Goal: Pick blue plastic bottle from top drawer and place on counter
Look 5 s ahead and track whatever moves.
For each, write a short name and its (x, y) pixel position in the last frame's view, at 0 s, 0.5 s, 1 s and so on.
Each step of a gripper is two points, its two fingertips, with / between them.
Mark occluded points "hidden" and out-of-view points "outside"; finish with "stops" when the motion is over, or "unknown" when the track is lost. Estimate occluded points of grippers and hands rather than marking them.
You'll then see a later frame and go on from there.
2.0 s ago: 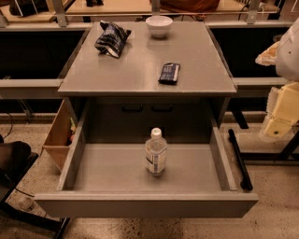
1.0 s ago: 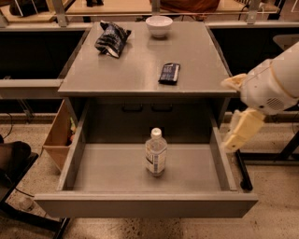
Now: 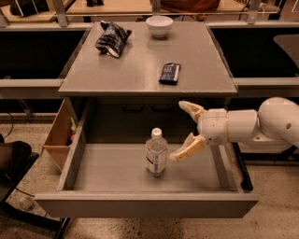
clear plastic bottle with white cap: (156, 153) (156, 153) (156, 153) (156, 153) (156, 153) (153, 146) (144, 124) (133, 66) (142, 25) (154, 2) (155, 0)
robot gripper with yellow fingers: (180, 104)/(171, 157) (171, 113)/(164, 163) (161, 121)/(156, 166) (153, 127)/(149, 164) (149, 132)/(148, 158) (143, 128)/(143, 147) (133, 103)/(131, 124) (119, 38)/(113, 60) outside outside outside

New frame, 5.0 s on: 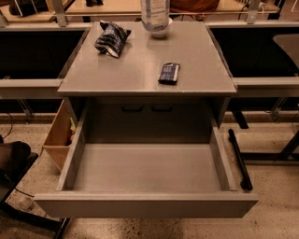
clear plastic bottle with white cap: (155, 0) (171, 0) (191, 0) (199, 1) (195, 11) (190, 22) (184, 31) (184, 32) (184, 32) (181, 32) (180, 32)
robot gripper with yellow fingers: outside outside outside outside outside (191, 4)/(180, 9) (185, 16)/(175, 21) (185, 18)/(174, 23) (185, 18)/(174, 23) (187, 19)/(168, 26) (193, 17)/(159, 29)

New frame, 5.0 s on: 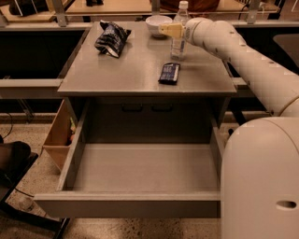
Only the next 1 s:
robot gripper with yellow fingers: (193, 17)/(159, 29) (208, 12)/(171, 28) (241, 6)/(196, 30)

